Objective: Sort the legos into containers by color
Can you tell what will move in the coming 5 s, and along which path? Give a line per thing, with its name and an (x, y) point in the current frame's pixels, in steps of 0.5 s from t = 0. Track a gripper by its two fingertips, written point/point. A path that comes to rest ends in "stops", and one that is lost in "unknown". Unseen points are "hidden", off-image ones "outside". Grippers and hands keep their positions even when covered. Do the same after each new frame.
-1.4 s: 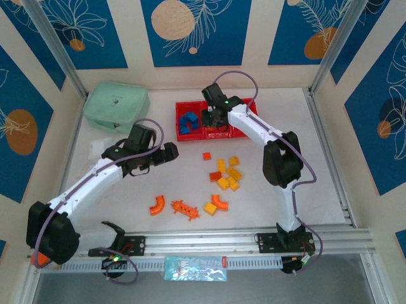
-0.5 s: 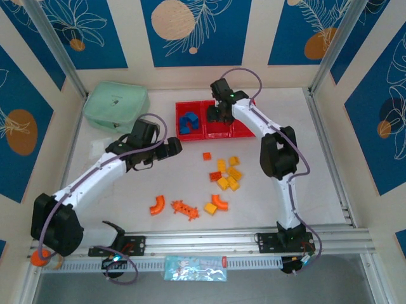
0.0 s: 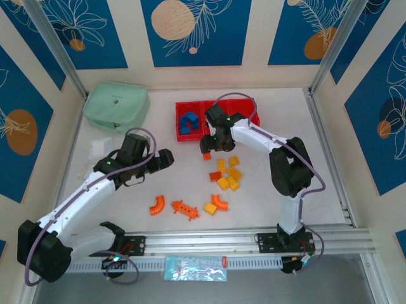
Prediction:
small orange square brick: (207, 156) hidden hidden hidden hidden (217, 123) hidden (217, 124) stops
robot's left gripper: (150, 167)/(170, 158) (147, 175)/(166, 165) (146, 174)/(165, 165) (147, 174)/(167, 164) (156, 161)/(176, 153) (160, 153)/(180, 147) (157, 156)/(177, 149) (149, 175)/(169, 166) (146, 179)/(165, 170) stops
robot's right gripper: (207, 150)/(220, 147) (206, 156)/(218, 153) (203, 159)/(213, 156) (206, 156)/(211, 155) (216, 119)/(221, 118) (213, 116)/(222, 115) (211, 129)/(223, 128) (203, 167)/(215, 162) (199, 174)/(210, 169) (211, 176)/(225, 171) (211, 177)/(222, 173)

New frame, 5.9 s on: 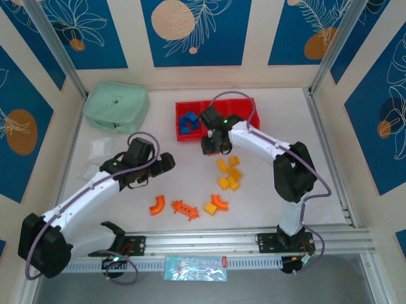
dark orange rectangular brick: (214, 151) (214, 135) (214, 122) (214, 122) (214, 122) (214, 122) (214, 122) (214, 122) (214, 122) hidden hidden
orange curved piece: (219, 203) (219, 203) (219, 203) (219, 203) (219, 203) (219, 203) (219, 201) (219, 198) (219, 195) (214, 134) (216, 125)
yellow square brick: (211, 208) (211, 208) (211, 208) (211, 208) (211, 208) (207, 205) (205, 202) (204, 201) stops
robot's left gripper: (151, 173)/(171, 163) (162, 158)/(181, 150) (162, 156)/(182, 149) (165, 172)/(186, 166) (160, 181)/(180, 174) (159, 181)/(179, 174) (157, 182)/(178, 174) (157, 182)/(178, 174) (158, 176)/(179, 169) (156, 160)/(178, 153) (157, 153)/(178, 146)
robot's right gripper: (209, 150)/(219, 148) (213, 116)/(224, 114) (213, 119)/(227, 117) (219, 163)/(233, 159) (223, 208)/(237, 201) (222, 212)/(235, 204) (216, 203)/(229, 196) (219, 204)/(227, 200) (217, 195)/(224, 192) (212, 134)/(219, 133) (210, 116)/(221, 115)

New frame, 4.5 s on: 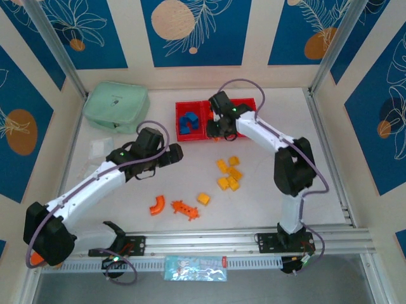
orange curved piece: (214, 134) (216, 125) stops
orange spiky piece: (185, 210) (185, 210) (185, 210) (185, 210) (185, 210) (184, 210) (186, 178) (209, 127) (214, 117) stops
robot's left gripper: (156, 160)/(178, 153) (157, 153)/(178, 146) (152, 159)/(173, 152) (138, 184)/(159, 175) (133, 193)/(153, 182) (130, 195)/(151, 184) (132, 188)/(153, 177) (145, 169)/(166, 161) (149, 160)/(170, 152) (137, 167)/(158, 158) (121, 189)/(142, 178)
robot's right gripper: (212, 133)/(219, 133) (210, 116)/(221, 115) (207, 134)/(220, 132) (191, 195)/(203, 186) (181, 216)/(192, 204) (182, 214)/(188, 206) (184, 185)/(189, 181) (211, 118)/(217, 118) (211, 110)/(222, 109) (187, 139)/(201, 135) (166, 188)/(183, 181)

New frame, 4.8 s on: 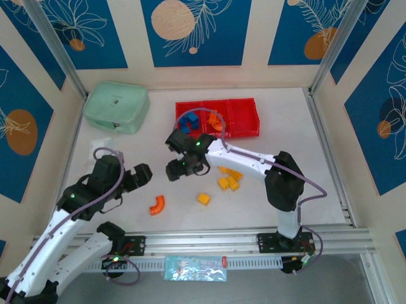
orange curved piece: (158, 206) (158, 206) (158, 206) (159, 206) (164, 208) (194, 147) (209, 120) (219, 119) stops
robot's left gripper: (126, 181)/(147, 171) (119, 193)/(140, 181) (117, 196)/(138, 184) (115, 196)/(137, 184) (114, 195)/(135, 183) (130, 178)/(151, 167) (147, 164)/(167, 155) (148, 161)/(168, 152) (150, 168)/(170, 160) (157, 173)/(177, 166) (158, 174)/(178, 167)
robot's right gripper: (174, 175)/(189, 169) (159, 199)/(176, 192) (157, 201)/(173, 195) (159, 201)/(170, 196) (164, 199)/(171, 196) (195, 141)/(201, 141) (212, 109)/(218, 109) (216, 106)/(229, 105) (218, 145)/(233, 144) (229, 161)/(243, 161) (232, 161)/(241, 162)

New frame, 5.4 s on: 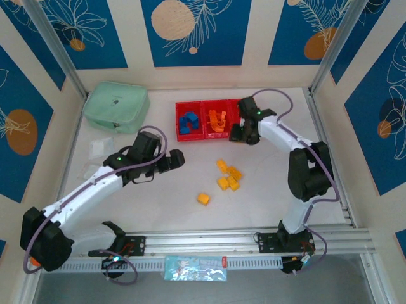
yellow square brick: (240, 139) (242, 120) hidden hidden (247, 123) stops
yellow rectangular brick: (222, 166) (222, 166) (222, 166) (222, 166) (222, 166) (224, 165) (225, 165) (236, 140) (245, 116) (240, 118) (240, 118)
robot's left gripper: (161, 167)/(181, 160) (169, 156)/(189, 150) (166, 158)/(186, 151) (153, 172)/(173, 165) (150, 174)/(171, 166) (150, 175)/(171, 167) (150, 175)/(171, 166) (154, 172)/(174, 165) (169, 157)/(189, 150) (170, 154)/(191, 148) (161, 172)/(181, 166)
robot's right gripper: (235, 140)/(244, 141) (239, 111)/(250, 112) (230, 127)/(244, 128) (215, 158)/(229, 157) (213, 166)/(226, 163) (216, 166)/(227, 163) (220, 167)/(228, 164) (230, 156)/(232, 155) (245, 112)/(248, 113) (241, 115)/(251, 116) (227, 161)/(243, 160)

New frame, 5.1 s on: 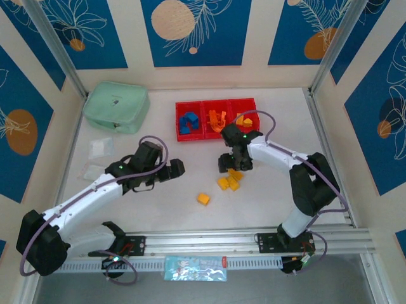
yellow rectangular brick: (235, 174) (237, 174) (237, 173) (239, 172) (240, 145) (241, 121) (239, 123) stops
yellow square brick: (223, 183) (225, 184) (225, 184) (225, 184) (225, 184) (225, 184) (225, 184) (225, 184) (225, 184) (224, 178) (223, 173)
robot's left gripper: (161, 176)/(181, 169) (161, 179)/(181, 172) (161, 178)/(181, 172) (161, 178)/(181, 171) (169, 165)/(190, 159) (175, 156)/(196, 151) (176, 155)/(196, 151) (165, 166)/(186, 161) (157, 178)/(178, 172) stops
robot's right gripper: (226, 170)/(242, 167) (225, 174)/(243, 170) (233, 170)/(249, 168) (237, 169)/(243, 168) (237, 138)/(243, 138) (240, 114)/(246, 114) (239, 111)/(251, 111) (230, 144)/(246, 144) (235, 192)/(252, 190) (232, 189)/(248, 187) (236, 182)/(243, 181)

